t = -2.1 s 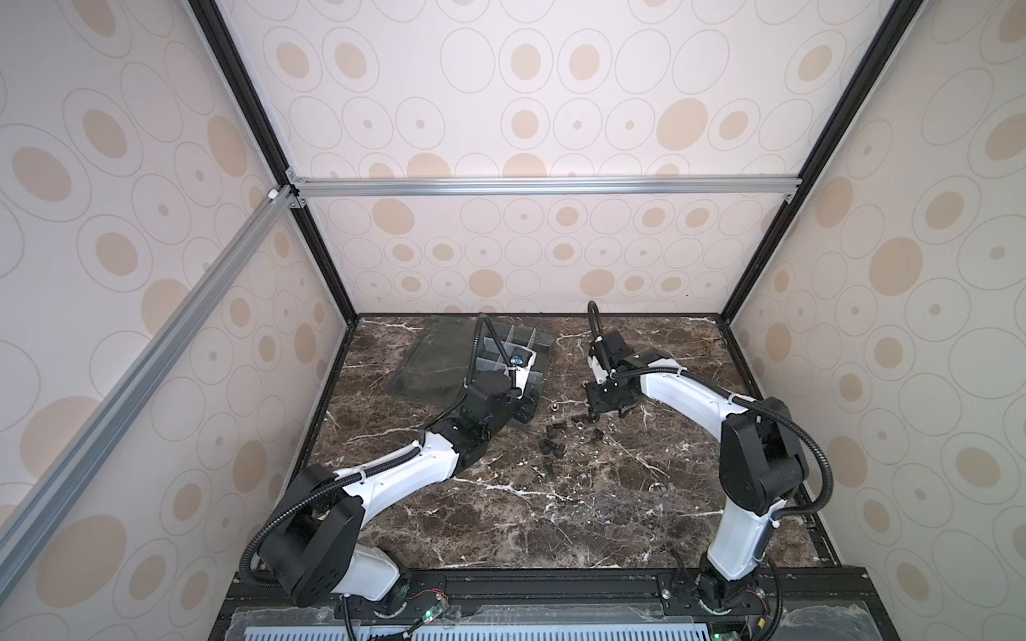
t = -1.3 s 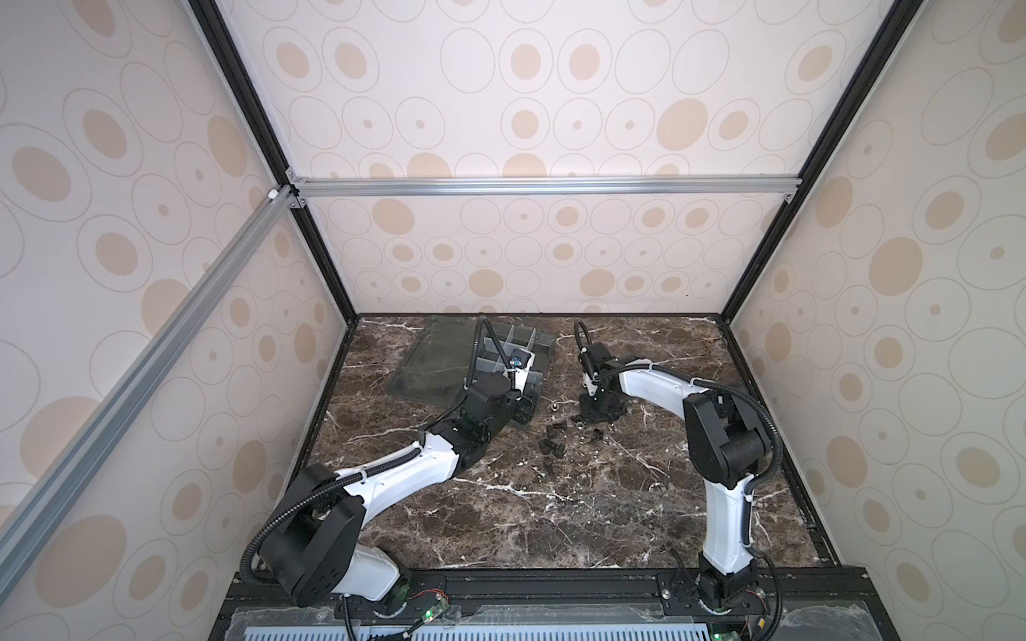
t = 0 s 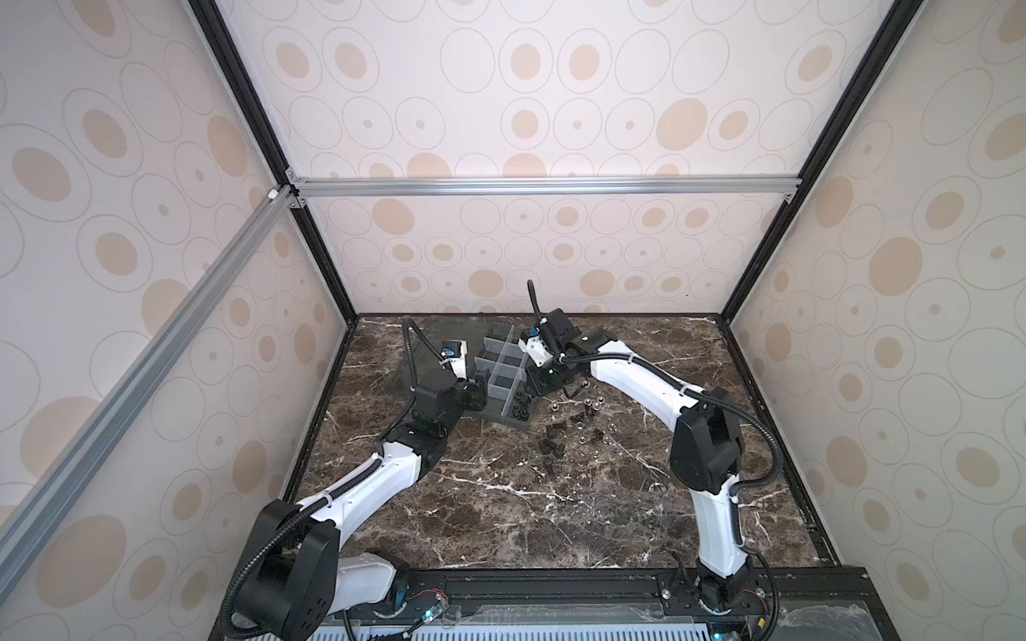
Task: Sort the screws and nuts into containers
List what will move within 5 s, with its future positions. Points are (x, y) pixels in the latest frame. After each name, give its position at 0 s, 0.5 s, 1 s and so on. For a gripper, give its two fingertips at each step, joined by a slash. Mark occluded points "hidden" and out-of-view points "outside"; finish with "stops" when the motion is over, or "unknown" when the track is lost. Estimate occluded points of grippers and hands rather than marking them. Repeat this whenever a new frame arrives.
left gripper: (486, 399)/(481, 393) (478, 404)/(473, 396) (495, 407)/(490, 400) (529, 410)/(523, 404) (529, 410)/(523, 404) (529, 410)/(523, 404) (520, 405)/(514, 400) (498, 393)/(493, 390) stops
right gripper: (531, 396)/(535, 397) (503, 401)/(509, 404) (527, 406)/(534, 409) (585, 410)/(593, 413) (580, 415)/(586, 418) (578, 412)/(584, 414) (577, 408)/(583, 411) (576, 403)/(583, 405) stops

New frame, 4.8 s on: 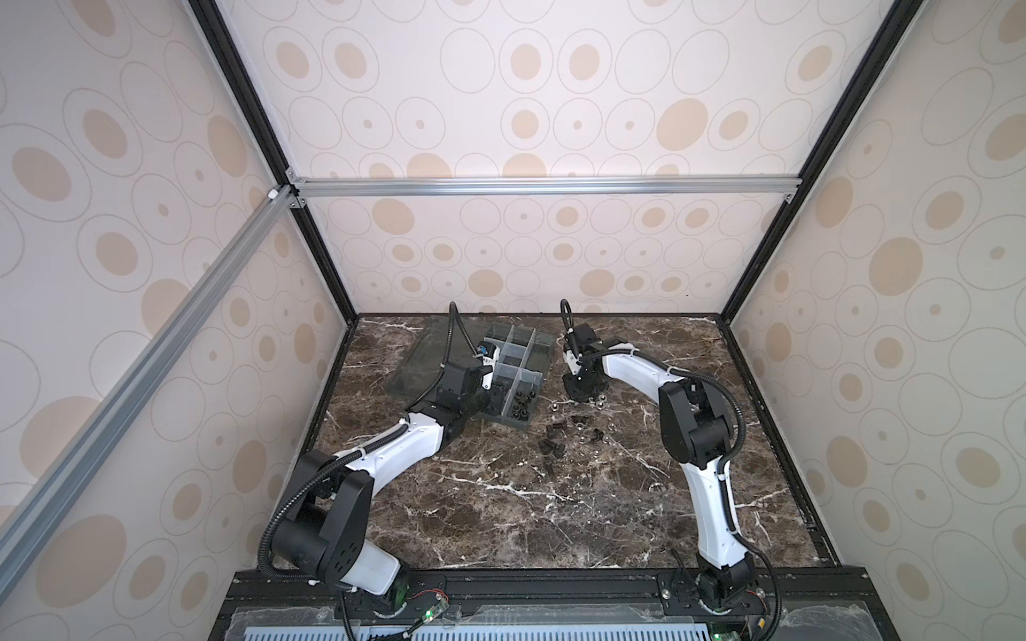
left gripper: (502, 399)/(497, 396) (500, 399)/(495, 395) (499, 399)/(494, 394) (497, 402)/(492, 397) (494, 402)/(490, 397) (480, 402)/(475, 396) (472, 410)/(467, 404) (473, 415)/(468, 409) (505, 425)/(499, 419) (526, 429)/(520, 424) (527, 426)/(520, 421)
right gripper: (571, 399)/(577, 402) (569, 397)/(576, 401) (567, 396)/(575, 399) (563, 409)/(569, 412) (560, 409)/(565, 412) (527, 394)/(531, 396) (504, 393)/(510, 395) (503, 399)/(510, 402) (552, 418)/(559, 420) (583, 430)/(591, 432) (585, 430)/(592, 433)

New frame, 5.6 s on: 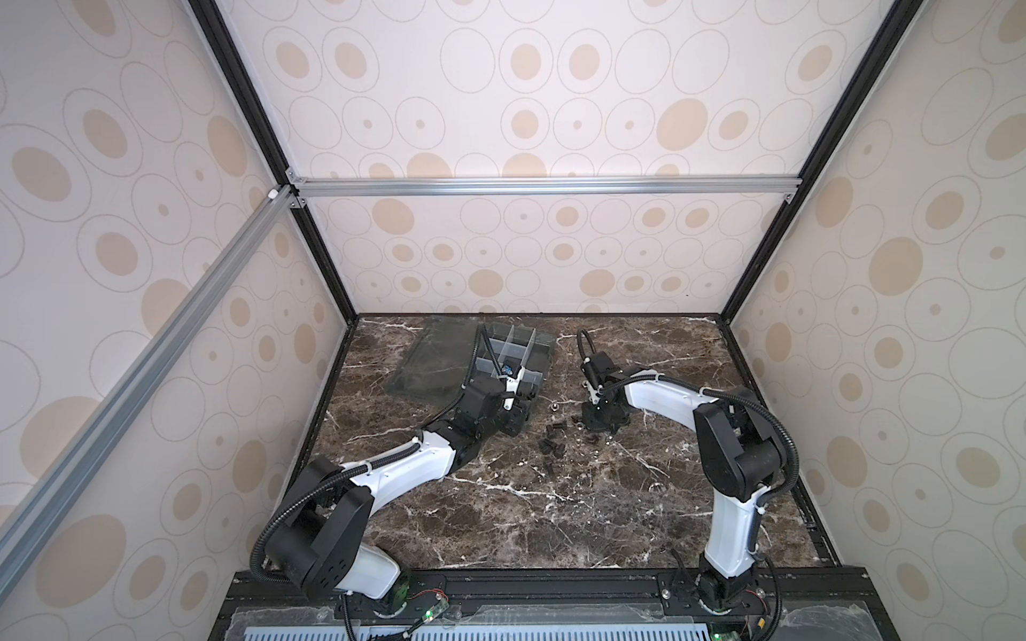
left gripper: (527, 421)/(521, 417) (516, 418)/(509, 413) (513, 423)/(506, 419) (511, 425)/(505, 420) (510, 425)/(503, 420) (509, 425)/(503, 420) (508, 424)/(502, 419) (508, 423)/(502, 418) (508, 423)/(502, 418) (505, 420)/(499, 415) (468, 420)/(463, 413)
right gripper: (587, 431)/(593, 434) (579, 425)/(587, 428) (573, 451)/(581, 454) (574, 453)/(582, 456) (574, 456)/(580, 458) (574, 456)/(580, 458) (573, 454)/(580, 457) (572, 450)/(579, 454) (571, 454)/(575, 457) (563, 428)/(567, 431) (499, 396)/(505, 399)

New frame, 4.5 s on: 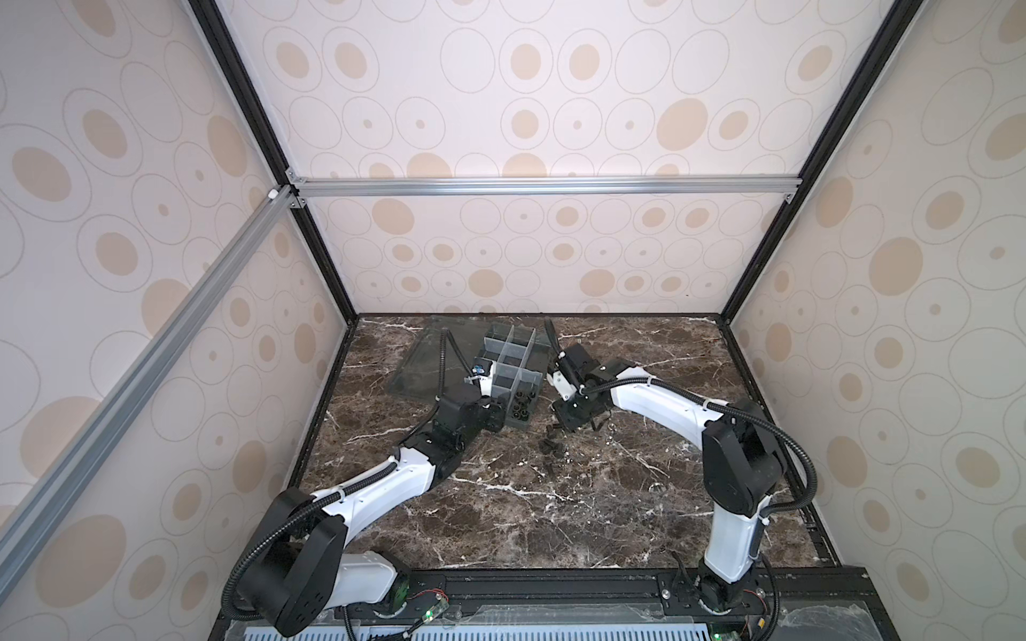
black screw: (558, 450) (558, 450) (558, 450) (558, 450) (558, 450) (557, 446) (548, 427) (528, 404) hidden hidden hidden
left gripper: (505, 420)/(499, 415) (468, 420)/(463, 413) (487, 429)/(482, 423) (507, 437)/(500, 433) (510, 432)/(503, 428) (511, 429)/(505, 424) (503, 426)/(497, 421) (481, 422)/(476, 416) (477, 425)/(473, 419) (491, 426)/(484, 420) (512, 443)/(504, 437)
right gripper: (563, 428)/(567, 431) (499, 396)/(505, 399) (533, 417)/(540, 421) (567, 439)/(575, 444) (561, 450)/(567, 454) (557, 451)/(562, 454) (548, 428)/(553, 431) (528, 404)/(533, 407) (505, 380)/(511, 384) (516, 385)/(523, 390) (545, 410)/(549, 407)

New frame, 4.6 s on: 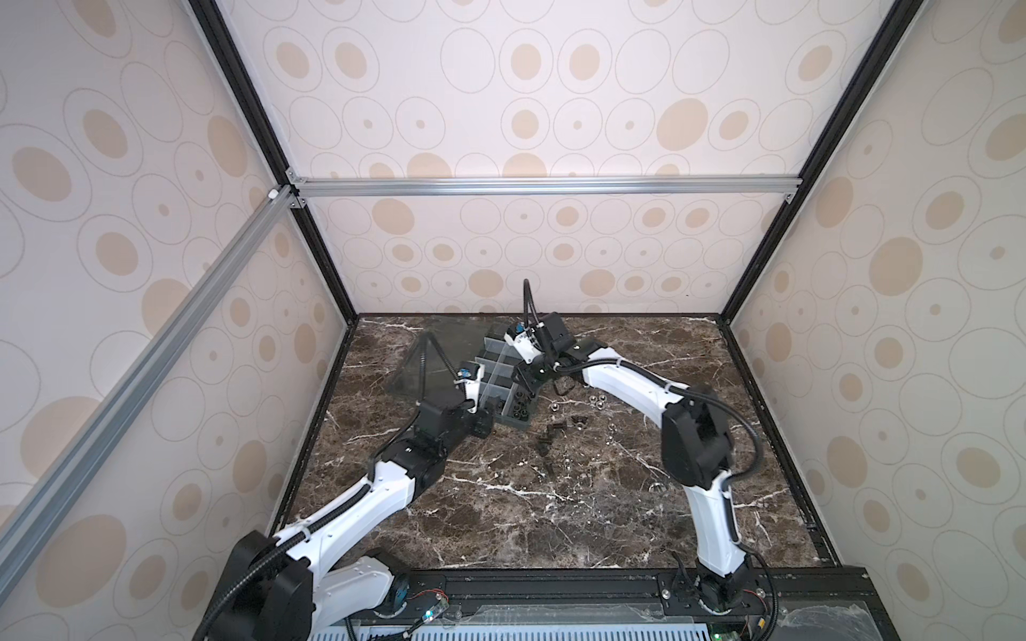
left gripper: (494, 426)/(487, 420) (516, 447)/(508, 441) (538, 467)/(529, 463) (551, 477)/(543, 474) (551, 472)/(544, 470) (531, 438)/(525, 437) (504, 387)/(498, 385) (518, 392)/(511, 390) (546, 424)/(537, 421) (560, 449)/(551, 446) (551, 460)/(541, 457)
right gripper: (519, 388)/(527, 393) (551, 415)/(554, 411) (582, 442)/(581, 430) (601, 458)/(596, 441) (600, 453)/(596, 436) (597, 446)/(592, 430) (592, 443)/(587, 427) (594, 445)/(589, 428) (605, 450)/(597, 432) (616, 463)/(608, 444) (619, 475)/(611, 456)

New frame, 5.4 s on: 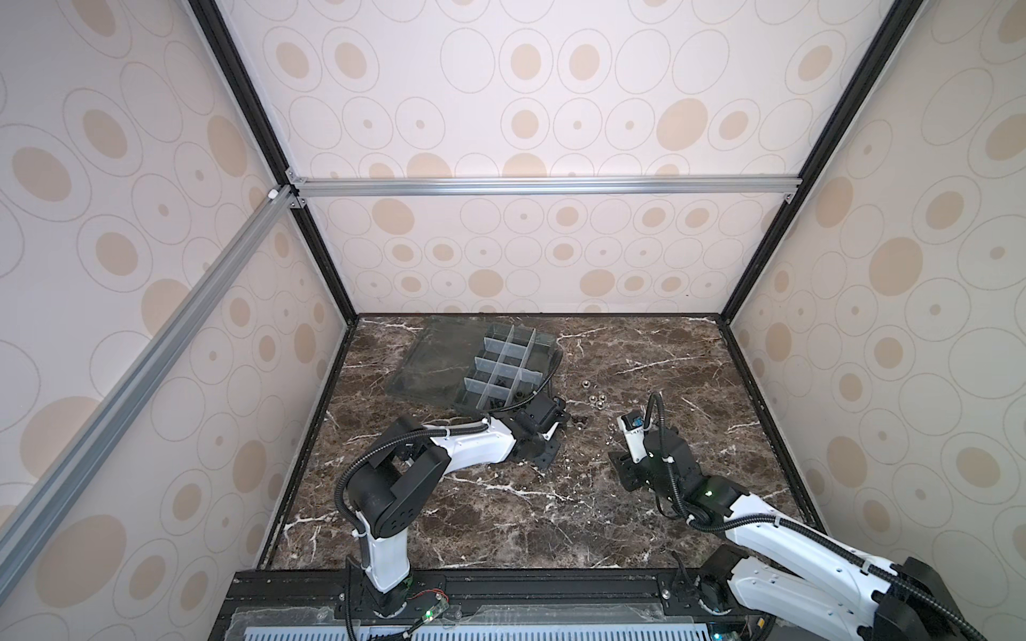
left gripper: (548, 466)/(539, 463) (548, 460)/(539, 456) (550, 454)/(541, 451) (553, 456)/(544, 453) (553, 453)/(546, 450) (542, 439)/(536, 435) (527, 417)/(520, 414) (513, 396)/(505, 393) (534, 435)/(525, 431) (547, 463)/(538, 460) (548, 468)/(540, 465)

